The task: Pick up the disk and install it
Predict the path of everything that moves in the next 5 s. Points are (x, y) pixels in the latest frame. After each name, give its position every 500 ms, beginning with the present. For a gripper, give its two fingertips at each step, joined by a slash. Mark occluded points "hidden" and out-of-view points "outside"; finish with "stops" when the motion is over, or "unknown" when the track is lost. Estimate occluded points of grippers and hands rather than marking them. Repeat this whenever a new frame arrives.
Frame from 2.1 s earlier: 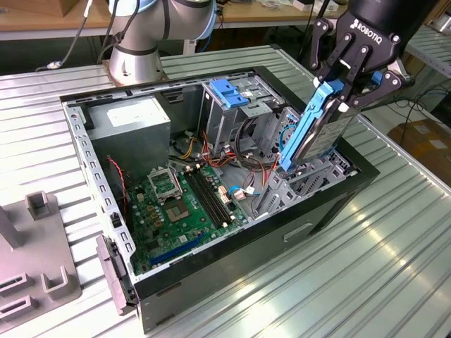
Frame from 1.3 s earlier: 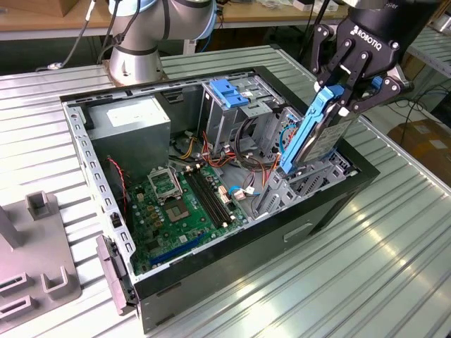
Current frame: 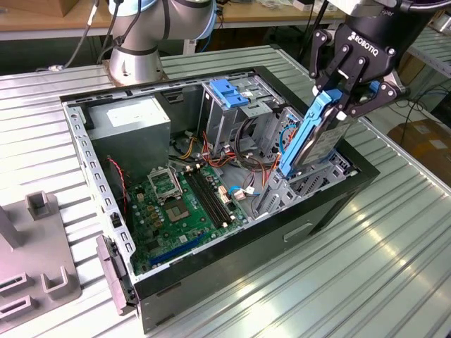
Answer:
hard disk in blue caddy: (326, 128) (326, 129) (325, 130) (324, 132) (324, 134) (322, 136) (321, 138) (319, 140) (318, 143) (316, 145) (314, 149)
gripper: (316, 112)/(328, 125) (316, 114)/(328, 127) (315, 115)/(328, 128) (314, 117)/(327, 130) (313, 120)/(325, 132) (312, 121)/(324, 134) (310, 124)/(322, 137) (309, 127)/(320, 140) (307, 129)/(319, 142) (306, 132)/(317, 145) (304, 135)/(315, 148)

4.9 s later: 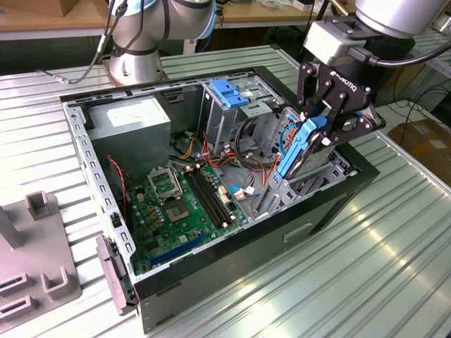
hard disk in blue caddy: (314, 148) (312, 151) (310, 154) (309, 156) (307, 159) (305, 161) (304, 162) (303, 163) (301, 167) (293, 180) (291, 182)
gripper: (304, 135)/(316, 147) (302, 138)/(313, 151) (300, 142)/(311, 154) (299, 145)/(309, 157) (297, 148)/(307, 161) (295, 151)/(306, 163) (294, 153)/(305, 165) (294, 153)/(304, 166) (294, 154)/(304, 166) (292, 153)/(305, 168) (298, 161)/(298, 161)

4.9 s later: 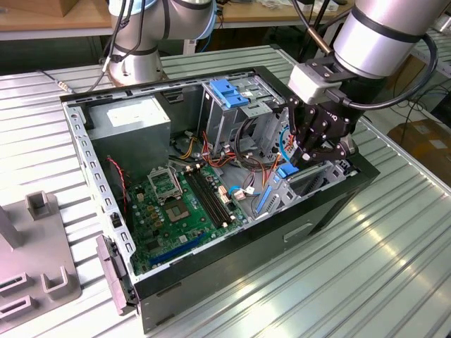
gripper: (298, 161)/(298, 161) (298, 161)/(298, 161) (298, 161)/(298, 161) (299, 161)/(299, 161) (304, 158)/(304, 159) (306, 157)/(306, 158) (307, 156)/(307, 157) (309, 155)/(309, 155) (311, 154)/(311, 154) (312, 154)/(312, 154) (314, 152)/(314, 152)

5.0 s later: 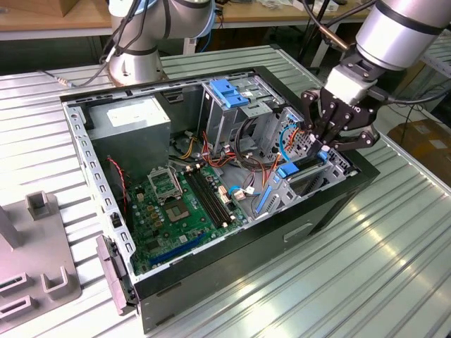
gripper: (314, 152)/(314, 152) (316, 150)/(316, 151) (316, 150)/(317, 150) (319, 149)/(319, 150) (321, 148)/(321, 149) (323, 147)/(323, 147) (326, 144)/(326, 144) (328, 143)/(328, 143) (330, 142)/(330, 143) stops

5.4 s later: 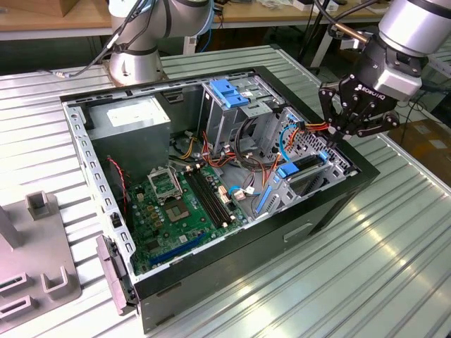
gripper: (331, 141)/(332, 142) (331, 141)/(332, 141) (330, 140)/(334, 142) (330, 140)/(335, 142) (328, 139)/(337, 142) (329, 139)/(337, 142) (330, 138)/(338, 141) (331, 138)/(339, 140) stops

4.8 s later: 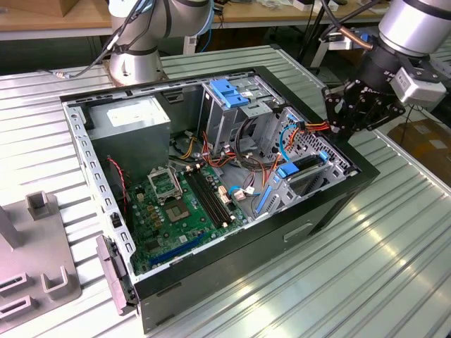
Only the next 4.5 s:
gripper: (333, 137)/(341, 138) (335, 136)/(343, 137) (334, 131)/(342, 132) (332, 127)/(340, 128) (331, 125)/(339, 126) (329, 124)/(340, 125) (327, 123)/(337, 123) (325, 123)/(335, 123) stops

